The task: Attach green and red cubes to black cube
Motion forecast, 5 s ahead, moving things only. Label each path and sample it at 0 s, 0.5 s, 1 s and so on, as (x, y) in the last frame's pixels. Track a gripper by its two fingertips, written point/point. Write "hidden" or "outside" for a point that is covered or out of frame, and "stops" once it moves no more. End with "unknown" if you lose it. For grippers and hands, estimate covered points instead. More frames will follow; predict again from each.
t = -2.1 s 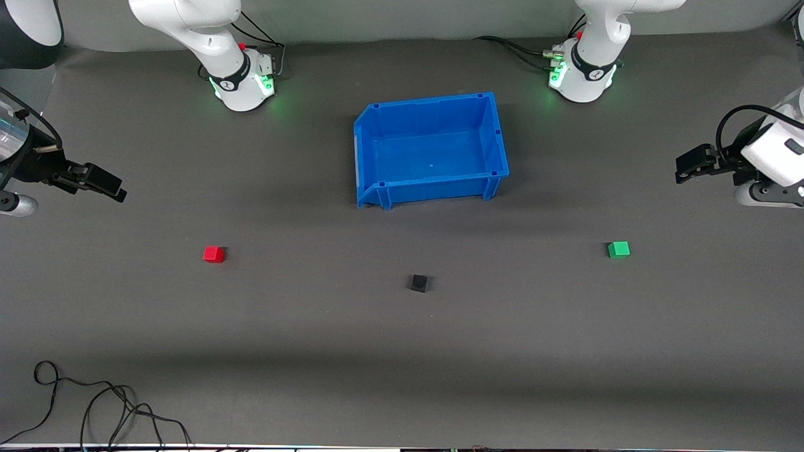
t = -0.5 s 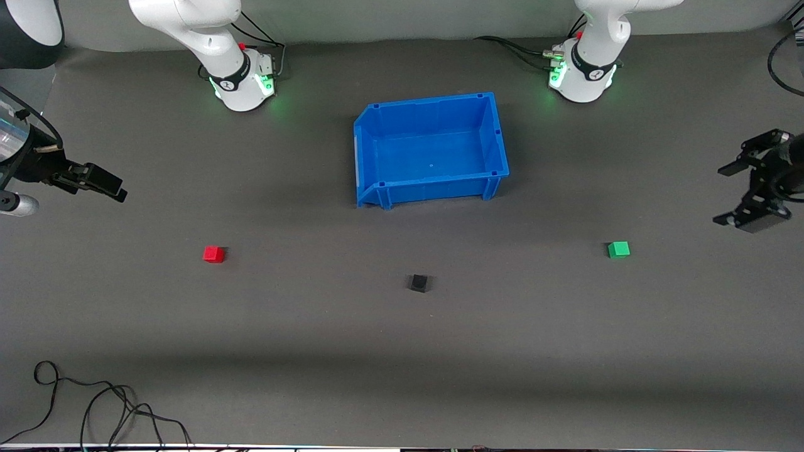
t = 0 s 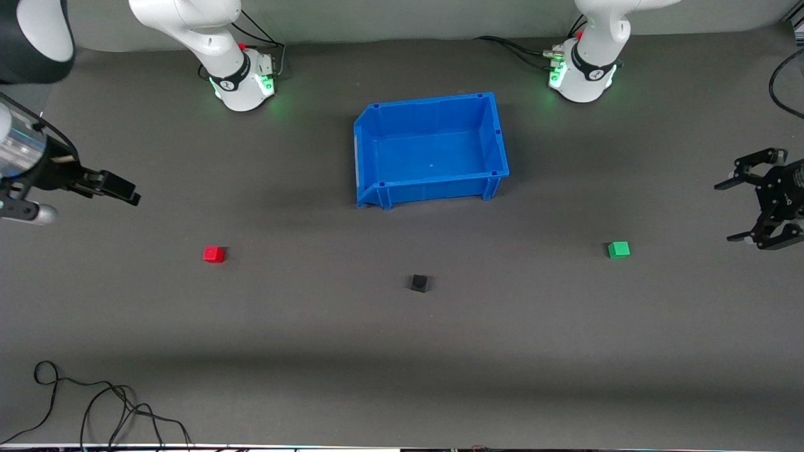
red cube: (214, 254) (214, 254) (214, 254) (214, 255) (214, 255) (214, 255) (214, 255) (215, 255) (218, 255) (234, 263) (264, 272)
green cube: (618, 250) (618, 250) (618, 250) (618, 250) (618, 250) (618, 251) (618, 252) (618, 253) (619, 254) (627, 259) (607, 265)
robot's left gripper: (728, 238)/(717, 191) (697, 261)/(685, 220) (660, 280)/(649, 245) (642, 279)/(633, 245) (630, 269)/(622, 237) (626, 267)/(619, 238) (622, 259)/(619, 247) (622, 259)/(619, 247) (623, 261)/(620, 248) (631, 268)/(628, 254) (611, 272)/(609, 259)
robot's right gripper: (96, 195)/(137, 201) (146, 217)/(181, 224) (171, 237)/(202, 245) (188, 245)/(217, 253) (195, 252)/(223, 260) (202, 255)/(224, 261) (203, 256)/(227, 260) (210, 259)/(222, 260) (212, 258)/(223, 261) (230, 263)/(239, 271) (262, 269)/(267, 282)

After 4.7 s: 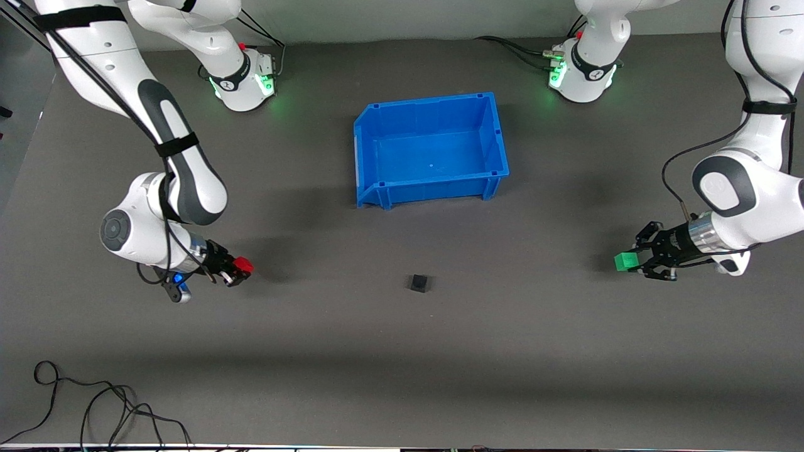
red cube: (242, 266) (279, 276) (331, 283) (363, 280) (389, 278) (394, 285) (398, 286) (409, 282) (410, 281) stops
green cube: (626, 261) (594, 267) (547, 271) (504, 271) (465, 272) (449, 279) (441, 285) (435, 284) (435, 284) (438, 289) (438, 290)
robot's left gripper: (630, 270)/(627, 256) (596, 276)/(594, 262) (551, 280)/(549, 266) (501, 275)/(500, 262) (467, 281)/(467, 268) (447, 286)/(447, 274) (443, 295)/(444, 282) (436, 292)/(437, 280) (436, 291)/(437, 279) (447, 303)/(449, 272) (500, 311)/(500, 277)
robot's right gripper: (240, 265)/(247, 275) (279, 273)/(282, 286) (330, 278)/(330, 292) (369, 278)/(366, 293) (389, 270)/(386, 283) (394, 279)/(390, 293) (394, 280)/(391, 293) (406, 274)/(403, 288) (406, 275)/(403, 288) (416, 273)/(412, 297) (417, 255)/(426, 288)

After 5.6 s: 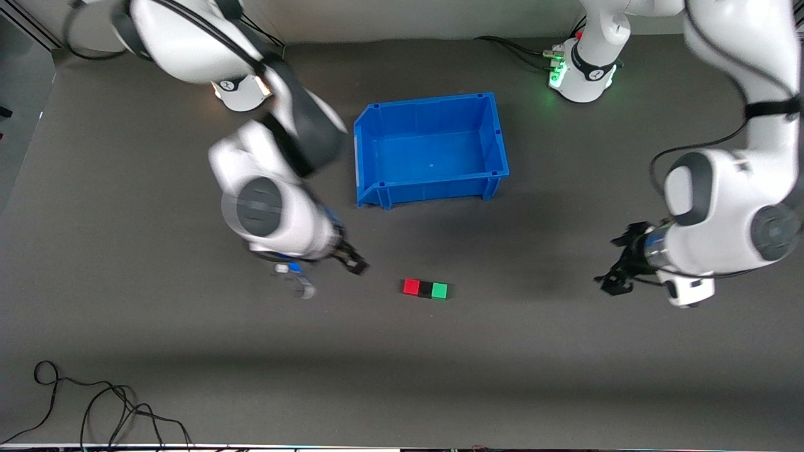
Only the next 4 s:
robot's left gripper: (598, 279)/(614, 244) (641, 235)/(678, 216) (665, 215)/(711, 212) (675, 201)/(727, 201) (672, 200)/(723, 202) (681, 200)/(733, 201) (681, 198)/(733, 199) (681, 193)/(733, 193) (681, 188)/(734, 189)
robot's right gripper: (325, 230)/(355, 259) (188, 186)/(230, 206) (63, 163)/(107, 174) (65, 193)/(109, 204) (69, 198)/(111, 207) (84, 191)/(127, 197) stops

